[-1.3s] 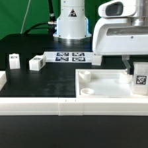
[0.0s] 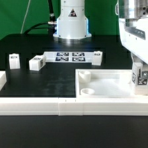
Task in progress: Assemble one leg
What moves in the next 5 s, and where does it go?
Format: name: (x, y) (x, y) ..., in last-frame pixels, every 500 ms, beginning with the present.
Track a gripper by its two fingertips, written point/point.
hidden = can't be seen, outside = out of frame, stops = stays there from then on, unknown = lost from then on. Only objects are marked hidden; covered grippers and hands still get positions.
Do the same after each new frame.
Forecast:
gripper: (139, 72)/(144, 76) (135, 70)/outside (130, 71)/outside (126, 74)/outside (124, 75)/outside (132, 75)/(146, 74) (131, 74)/(144, 76) (135, 73)/(142, 77) (137, 73)/(141, 77) (132, 71)/outside (129, 72)/outside

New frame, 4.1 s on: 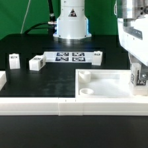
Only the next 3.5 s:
white tagged table leg: (139, 79) (139, 79) (139, 79) (139, 79) (136, 79) (133, 79) (126, 78) (124, 78)
white square tabletop: (111, 86) (111, 86) (111, 86) (111, 86) (109, 85) (107, 85) (102, 84) (100, 84)
gripper: (136, 72)/(142, 77) (131, 71)/outside (128, 72)/outside (126, 74)/outside (133, 75)/(147, 74) (130, 74)/(144, 75) (119, 72)/(131, 75) (111, 71)/(136, 77)

